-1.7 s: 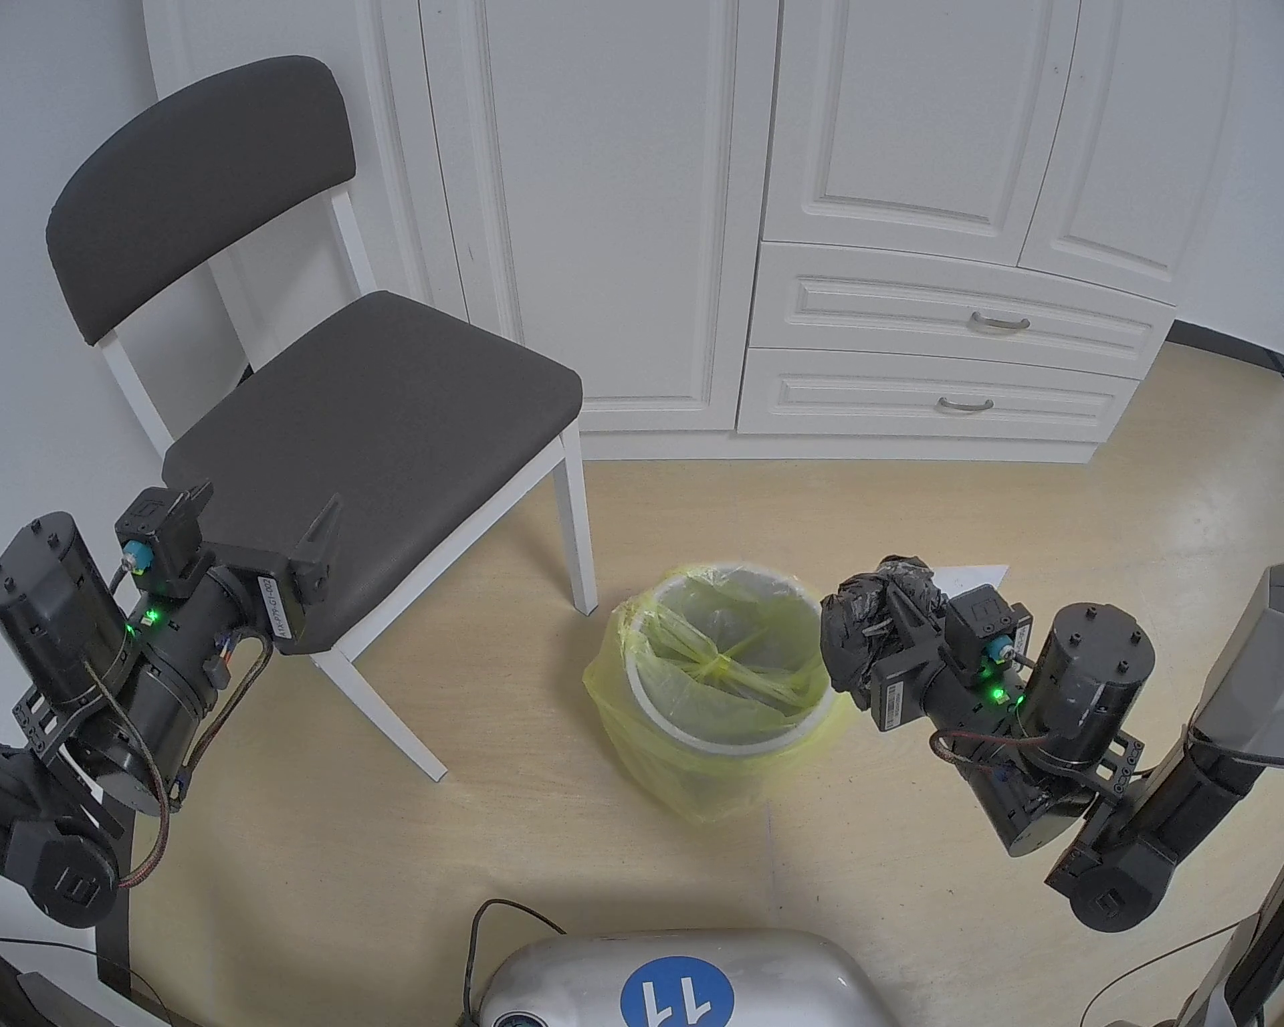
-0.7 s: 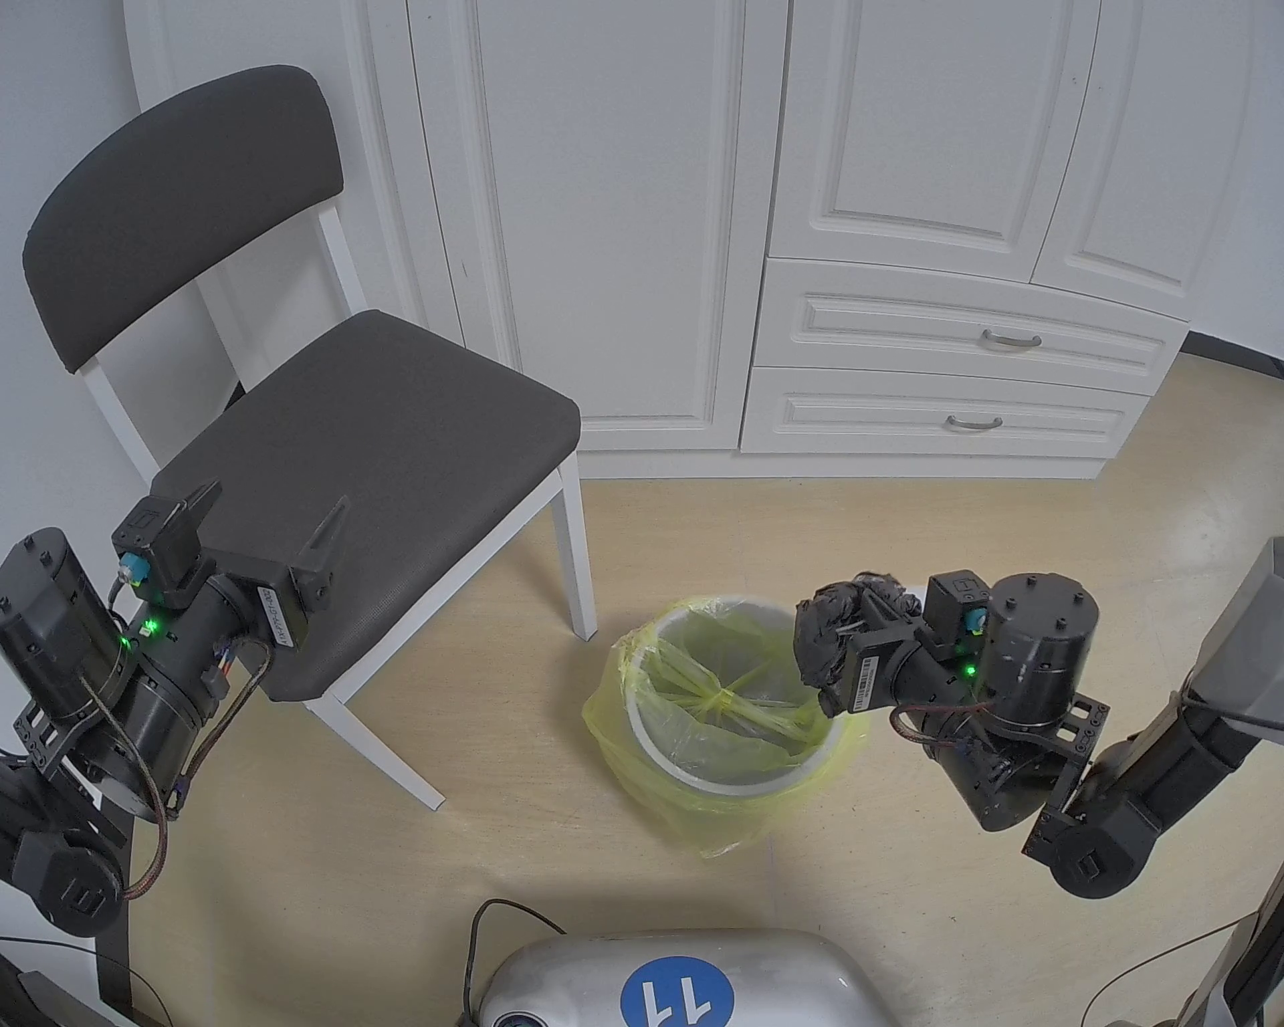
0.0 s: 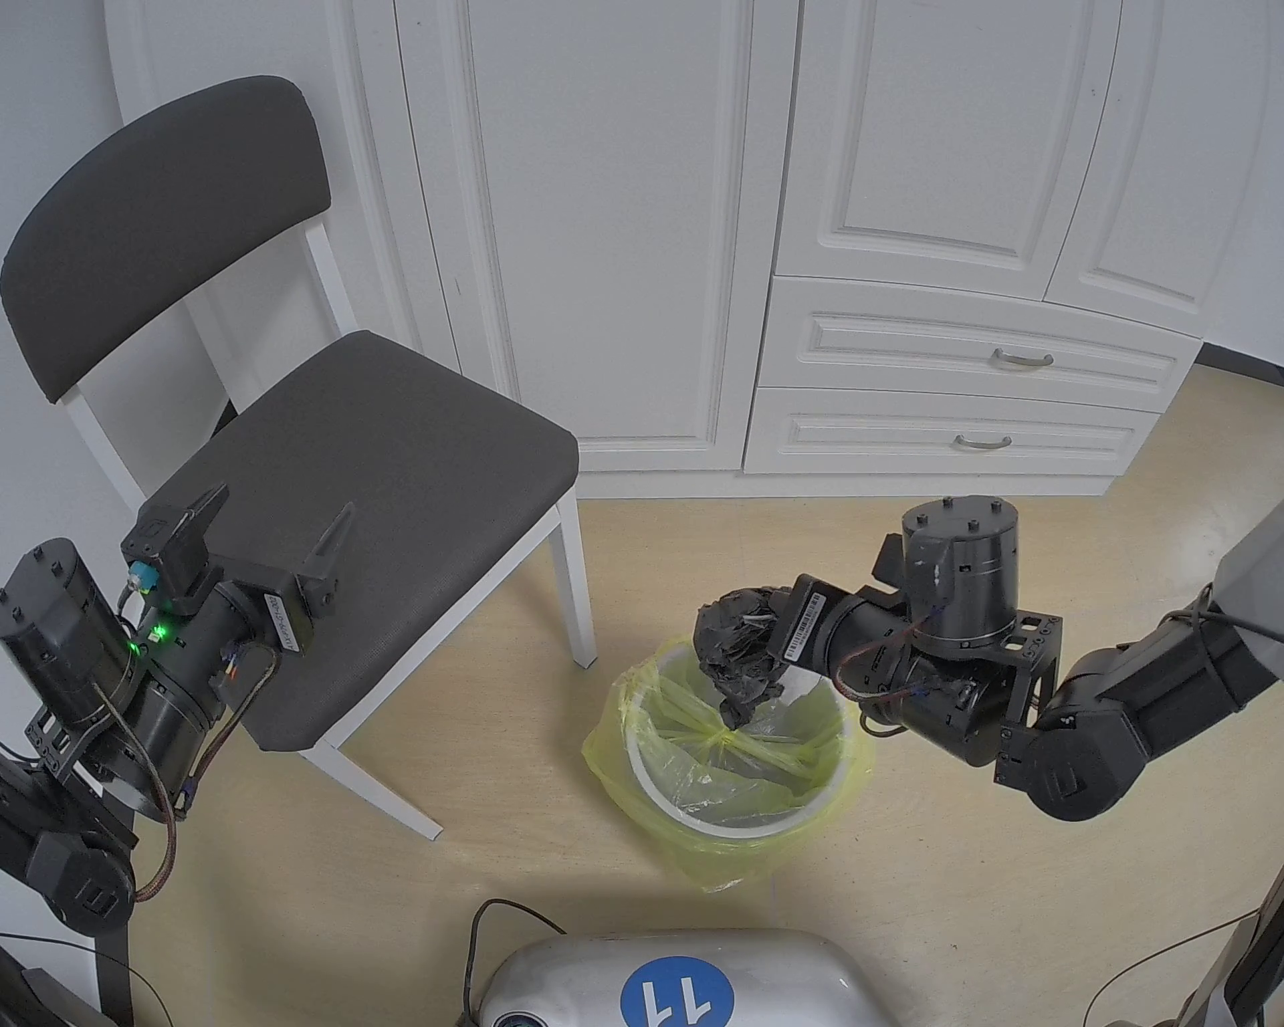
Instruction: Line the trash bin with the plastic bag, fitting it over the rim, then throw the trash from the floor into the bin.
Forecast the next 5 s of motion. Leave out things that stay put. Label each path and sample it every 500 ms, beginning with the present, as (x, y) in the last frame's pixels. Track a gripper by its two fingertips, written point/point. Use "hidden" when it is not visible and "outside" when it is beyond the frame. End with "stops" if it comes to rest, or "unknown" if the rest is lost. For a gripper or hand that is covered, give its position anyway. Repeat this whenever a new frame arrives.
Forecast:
crumpled black plastic bag: (748, 652) (728, 693) (708, 734) (688, 757) (699, 756) (708, 740) (711, 723) (720, 730) (718, 739) (716, 748) (709, 756)
white piece of paper: (789, 678) (767, 718) (746, 758) (727, 774) (735, 768) (745, 752) stops
robot's left gripper: (229, 497)/(350, 518) (237, 492)/(358, 510) (249, 503)/(369, 523) (251, 508)/(371, 528) (260, 515)/(379, 537) (266, 523)/(384, 545) (270, 527)/(388, 551) (272, 531)/(389, 555) stops
robot's right gripper: (777, 599)/(782, 601) (732, 658)/(737, 660) (730, 702)/(734, 704) (705, 739)/(710, 741) (725, 714)/(729, 716) (733, 710)/(737, 713) (738, 677)/(742, 680) (753, 694)/(756, 697) (752, 702)/(755, 704) (742, 708)/(747, 710) (709, 686)/(787, 733)

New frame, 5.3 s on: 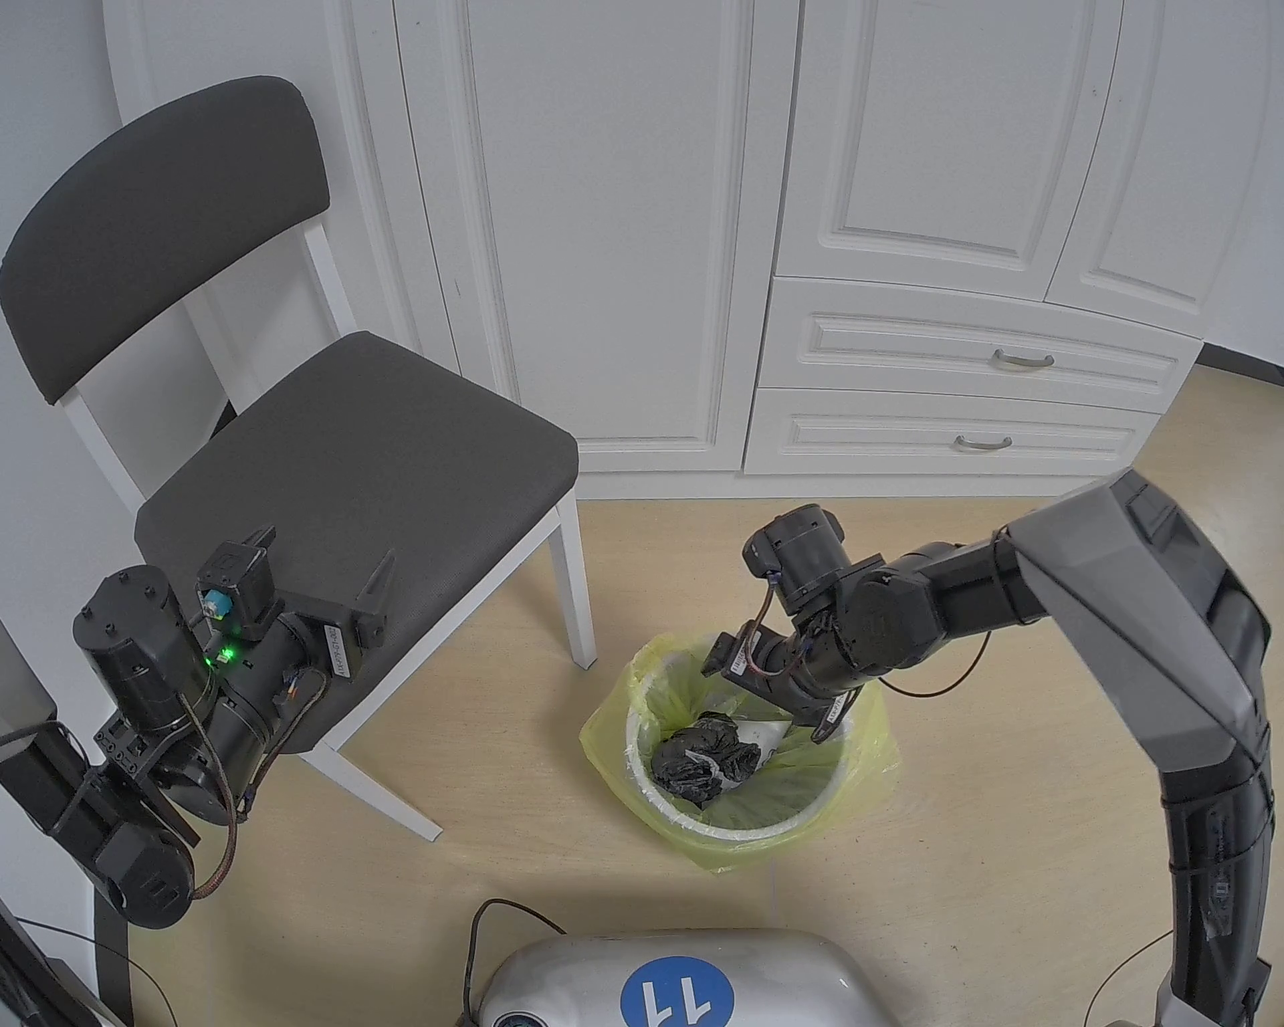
robot's left gripper: (275, 538)/(392, 562) (273, 536)/(389, 560) (270, 536)/(386, 559) (267, 534)/(383, 557) (263, 532)/(378, 554) (252, 531)/(368, 552) (260, 554)/(382, 585) (182, 497)/(304, 517) (110, 431)/(231, 438) (32, 401)/(142, 405) outside/(2, 485)
robot's right gripper: (709, 672)/(794, 717) (753, 694)/(850, 700) (861, 720)/(940, 690) (872, 753)/(945, 728) (884, 730)/(961, 717) (875, 737)/(951, 732) (938, 700)/(1013, 704) (1030, 550)/(1100, 566) (1175, 444)/(1229, 458) outside outside/(697, 89)

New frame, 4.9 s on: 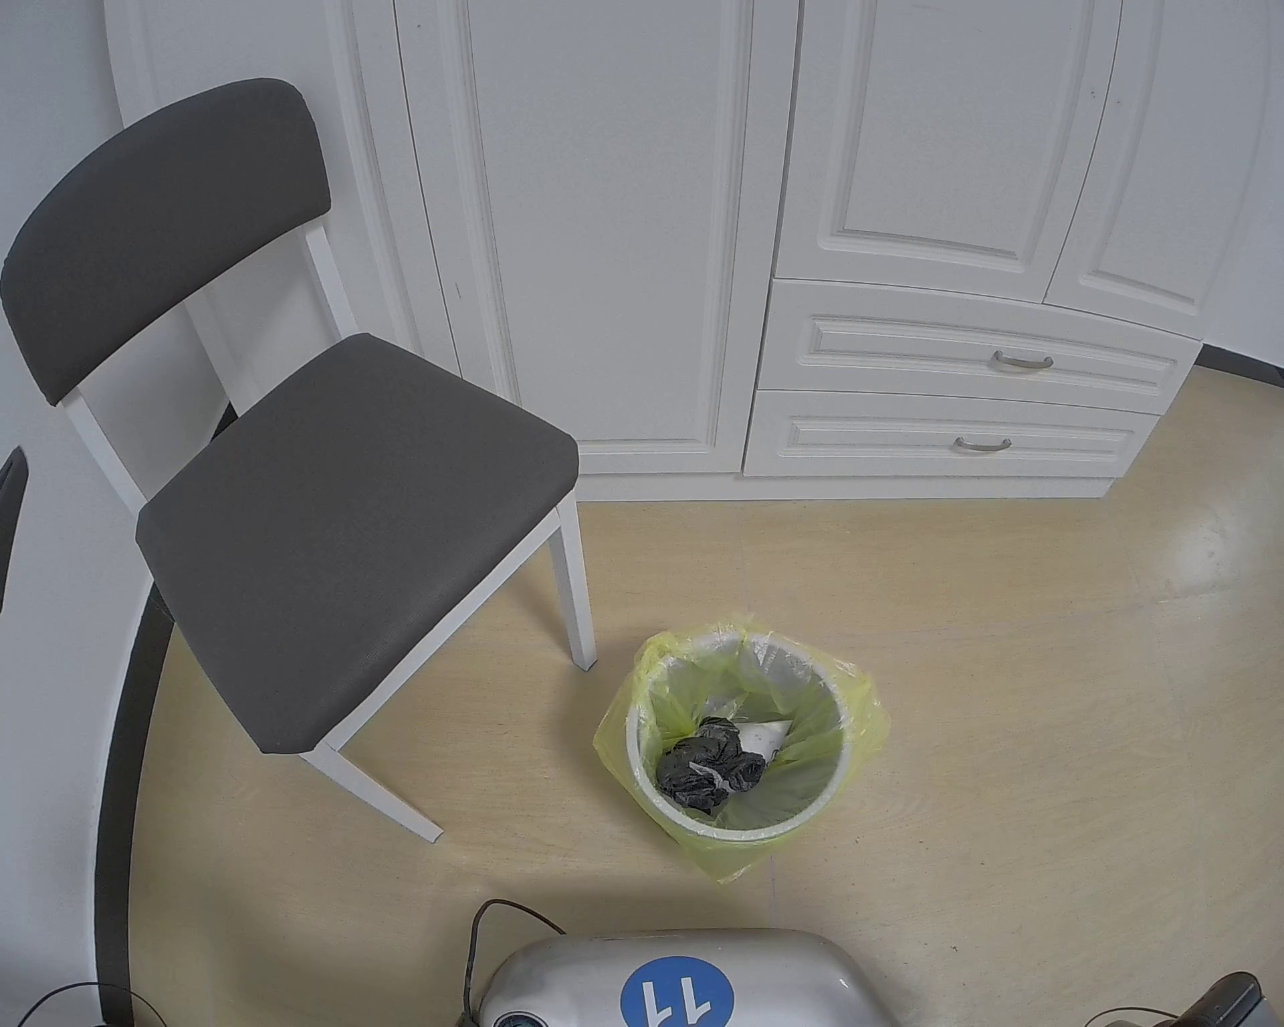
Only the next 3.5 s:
robot's left gripper: outside/(22, 464) outside outside outside/(49, 828) (40, 854)/(128, 893) (59, 864)/(153, 914) stops
robot's right gripper: outside outside outside outside (1265, 814)/outside (1204, 865)/(1270, 816) (1196, 873)/(1268, 822) (1195, 873)/(1264, 829)

